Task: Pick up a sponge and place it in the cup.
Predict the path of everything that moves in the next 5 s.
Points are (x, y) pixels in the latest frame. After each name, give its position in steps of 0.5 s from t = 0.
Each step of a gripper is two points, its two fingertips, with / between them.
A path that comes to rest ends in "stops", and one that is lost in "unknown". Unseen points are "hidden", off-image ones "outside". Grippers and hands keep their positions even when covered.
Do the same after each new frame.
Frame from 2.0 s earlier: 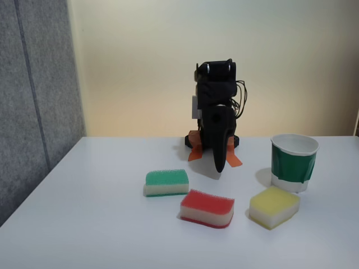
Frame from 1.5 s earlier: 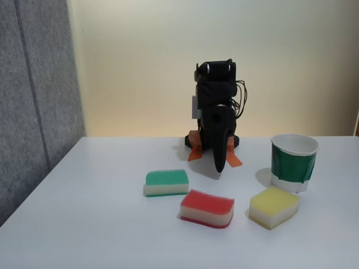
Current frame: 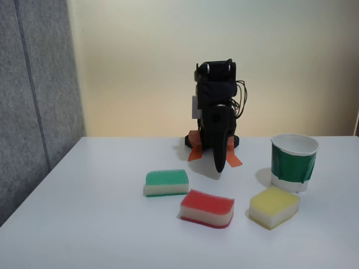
red and white sponge: (207, 209) (207, 209) (207, 209) (207, 209) (207, 209) (207, 209) (207, 209) (207, 209) (214, 191) (232, 144) (262, 130)
black robot gripper: (220, 172)/(219, 169) (217, 172)/(217, 168) (214, 172)/(215, 168) (220, 171)/(219, 167) (226, 148)/(224, 145) (209, 165)/(209, 159) (199, 192)/(203, 174) (196, 210)/(202, 187) (209, 208)/(213, 188) (231, 156)/(228, 146) (264, 140)/(256, 132)

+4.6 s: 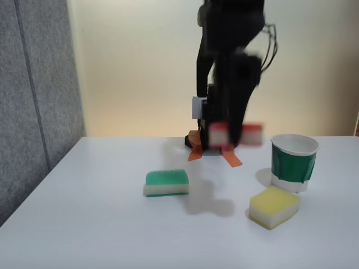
red and white sponge: (236, 135) (268, 129) (301, 123) (298, 137) stops
black robot gripper: (235, 146)/(231, 138) (271, 138)/(262, 131) (308, 131)/(292, 124) (324, 116)/(292, 124) (293, 109)/(274, 116) (235, 140)/(229, 138) (222, 167)/(221, 163) (221, 171)/(220, 168) stops

